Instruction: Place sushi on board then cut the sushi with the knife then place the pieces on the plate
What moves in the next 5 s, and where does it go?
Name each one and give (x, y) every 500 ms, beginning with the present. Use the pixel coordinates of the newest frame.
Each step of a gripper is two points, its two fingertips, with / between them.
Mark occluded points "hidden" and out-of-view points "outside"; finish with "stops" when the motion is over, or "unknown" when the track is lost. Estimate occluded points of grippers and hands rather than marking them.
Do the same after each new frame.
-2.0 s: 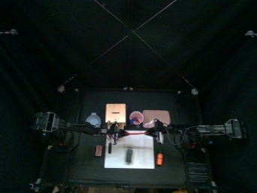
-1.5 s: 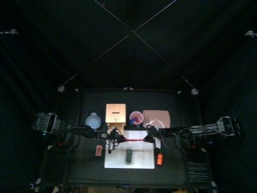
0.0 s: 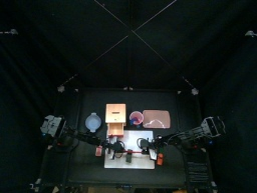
robot's right gripper: (146, 156)/(146, 154) (146, 156)/(146, 155) (146, 157)/(145, 155) (145, 155)/(145, 153) (145, 151)/(145, 149) (146, 155)/(145, 153) (146, 159)/(145, 157) (146, 159)/(146, 157) (146, 159)/(146, 157) (146, 157)/(145, 155) (146, 157)/(145, 155)

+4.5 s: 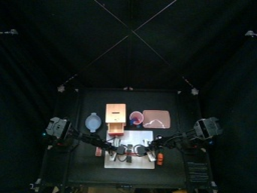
red plastic knife: (133, 154) (133, 154) (133, 157) (133, 159) (133, 159) (133, 159) (133, 159) (133, 159) (133, 159) (133, 154) (138, 152)
robot's left gripper: (124, 150)/(123, 153) (124, 150)/(123, 153) (123, 156)/(122, 159) (123, 158)/(121, 161) (123, 158)/(122, 161) (122, 157)/(121, 160) (122, 157)/(121, 160) (122, 157)/(121, 160) (122, 157)/(121, 160) (123, 151)/(122, 154) (127, 142)/(124, 152)
robot's right gripper: (146, 157)/(145, 155) (146, 157)/(145, 155) (147, 161)/(146, 159) (147, 163)/(146, 161) (147, 163)/(146, 161) (147, 163)/(146, 161) (147, 163)/(146, 161) (147, 163)/(146, 161) (147, 163)/(146, 161) (147, 159)/(147, 157) (152, 154)/(151, 152)

